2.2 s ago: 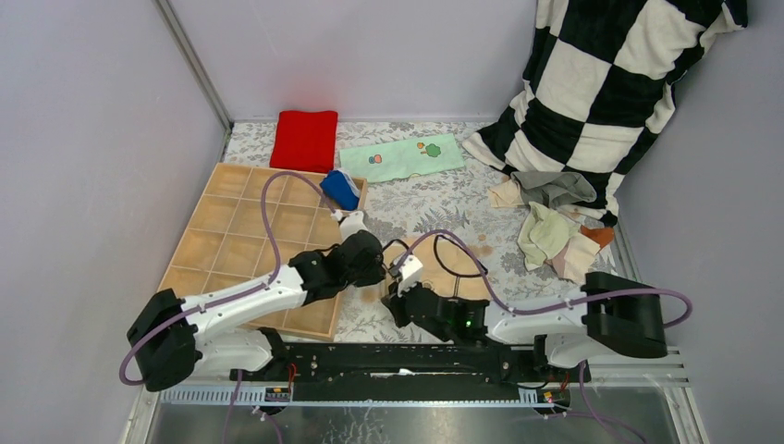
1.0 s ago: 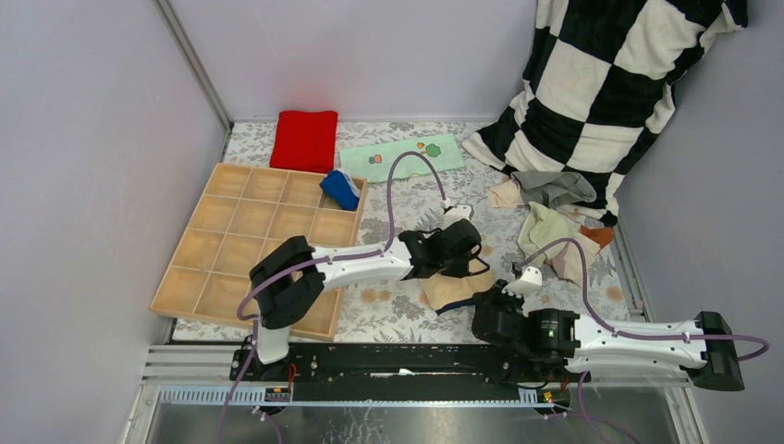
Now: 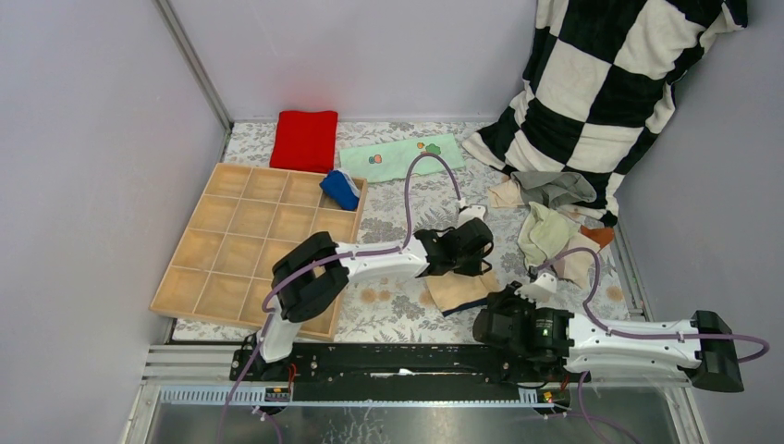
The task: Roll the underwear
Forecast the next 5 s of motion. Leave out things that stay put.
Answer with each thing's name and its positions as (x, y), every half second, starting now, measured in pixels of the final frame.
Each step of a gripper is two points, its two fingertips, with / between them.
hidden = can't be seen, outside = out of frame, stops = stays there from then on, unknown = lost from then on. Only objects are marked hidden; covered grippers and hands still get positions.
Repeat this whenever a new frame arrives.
beige underwear with navy trim: (461, 281) (457, 277) (457, 277) (456, 275) (454, 274) (454, 273) (452, 270) (449, 266) (439, 257) stops
robot's left gripper: (476, 262)/(476, 262) (479, 257)/(479, 257) (480, 261)/(480, 261) (468, 235)/(479, 236) (405, 247)/(425, 247) (408, 262)/(429, 258) (418, 257)/(427, 255) (421, 242)/(421, 242) (403, 231)/(404, 231) (392, 225)/(412, 225) (376, 227)/(400, 224)
robot's right gripper: (491, 295)/(491, 295) (491, 289)/(491, 289) (490, 292)/(494, 295) (490, 286)/(504, 294) (490, 266)/(511, 274) (482, 263)/(502, 268) (482, 265)/(503, 271) (481, 271)/(502, 276) (472, 276)/(493, 281) (464, 268)/(484, 275) (464, 275)/(470, 278)

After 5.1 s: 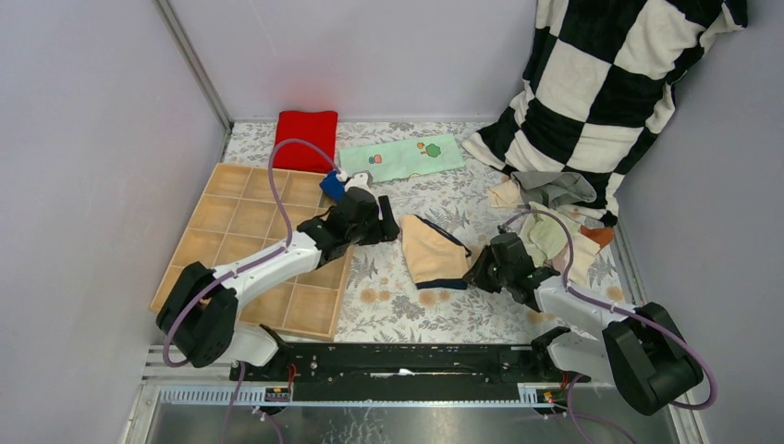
robot's left gripper: (373, 231)/(396, 227) (369, 231)/(393, 228) (399, 263)/(424, 269) (407, 272)/(432, 280) (415, 276)/(441, 286) (420, 275)/(446, 285) (440, 282)/(463, 296) (441, 290)/(459, 303) (446, 289)/(461, 300) (451, 294)/(455, 296) (450, 295)/(450, 295)
robot's right gripper: (463, 278)/(466, 279) (451, 289)/(464, 295) (461, 274)/(476, 281) (458, 268)/(472, 275) (455, 263)/(469, 271) (461, 266)/(463, 268) stops

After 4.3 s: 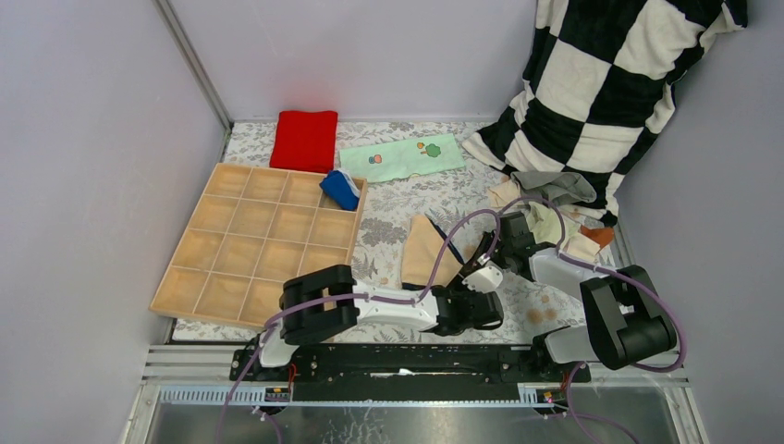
beige underwear with navy trim: (432, 256) (439, 261) (445, 266) (450, 271) (453, 278) (454, 280) stops
robot's left gripper: (448, 291)/(458, 299) (451, 295)/(451, 295) (457, 298)/(457, 298) (475, 307)/(475, 307) (465, 302)/(465, 302) (464, 302)/(464, 302) (478, 309)/(478, 309) stops
robot's right gripper: (463, 270)/(463, 270) (464, 269)/(464, 269) (472, 275)/(472, 275) (484, 277)/(484, 277) (480, 273)/(480, 273) (478, 273)/(478, 273) (478, 281)/(478, 281) (478, 282)/(481, 283) (478, 287)/(491, 293) (473, 298)/(487, 306) (477, 305)/(478, 306)

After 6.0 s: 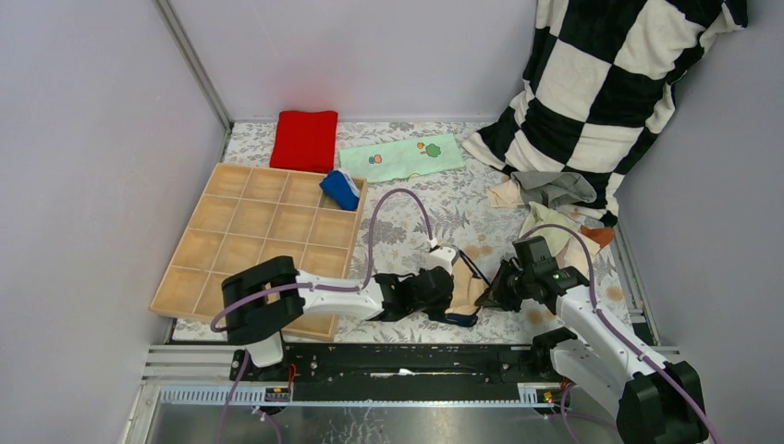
robot's left gripper: (448, 302)/(448, 302) (455, 308)/(455, 308) (461, 298)/(461, 298) (464, 306)/(464, 306) (462, 311)/(462, 311) (464, 300)/(466, 301) (463, 300)/(476, 306) (469, 300)/(479, 306) (474, 303)/(474, 303) stops
robot's right gripper: (477, 303)/(477, 303) (476, 302)/(476, 302) (477, 301)/(477, 301) (475, 299)/(475, 299) (472, 295)/(472, 295) (473, 293)/(473, 293) (473, 293)/(473, 293) (473, 293)/(473, 293) (473, 293)/(473, 294) (472, 277)/(486, 286) (479, 277)/(485, 280)

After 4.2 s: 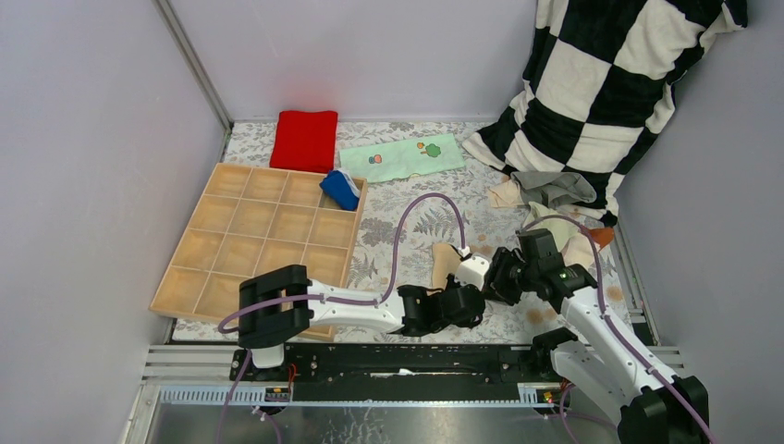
robot's left gripper: (473, 303)/(473, 303) (473, 303)/(473, 303) (471, 304)/(471, 304) (462, 306)/(462, 306) (449, 307)/(449, 307) (442, 309)/(442, 309) (435, 312)/(435, 312) (433, 315)/(433, 315) (433, 314)/(433, 314) (420, 303)/(430, 304) (429, 284)/(435, 285)
robot's right gripper: (470, 287)/(480, 295) (474, 278)/(487, 286) (483, 277)/(483, 277) (471, 274)/(471, 274) (454, 273)/(454, 273) (443, 277)/(443, 277) (438, 280)/(441, 280) (429, 275)/(443, 274) (447, 283)/(449, 283) (447, 290)/(448, 290) (447, 279)/(449, 279)

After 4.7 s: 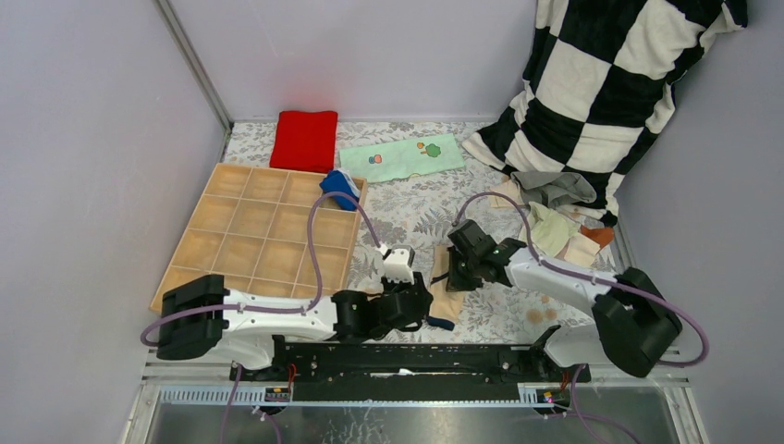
beige underwear with navy trim: (447, 287) (446, 287) (446, 287) (445, 287) (445, 287) (435, 284) (426, 281) stops
robot's left gripper: (419, 294)/(430, 295) (438, 291)/(443, 292) (438, 293)/(442, 294) (405, 261)/(414, 261) (394, 268)/(402, 269) (389, 269)/(398, 269) (383, 271)/(395, 271) (386, 277)/(400, 277) (380, 289)/(396, 287) stops
robot's right gripper: (447, 288)/(448, 288) (454, 293)/(456, 293) (460, 293)/(470, 295) (454, 287)/(470, 291) (443, 287)/(469, 295) (424, 275)/(448, 282) (428, 273)/(453, 279) (429, 299)/(453, 307) (421, 299)/(444, 306) (440, 279)/(466, 282) (428, 304)/(450, 310)

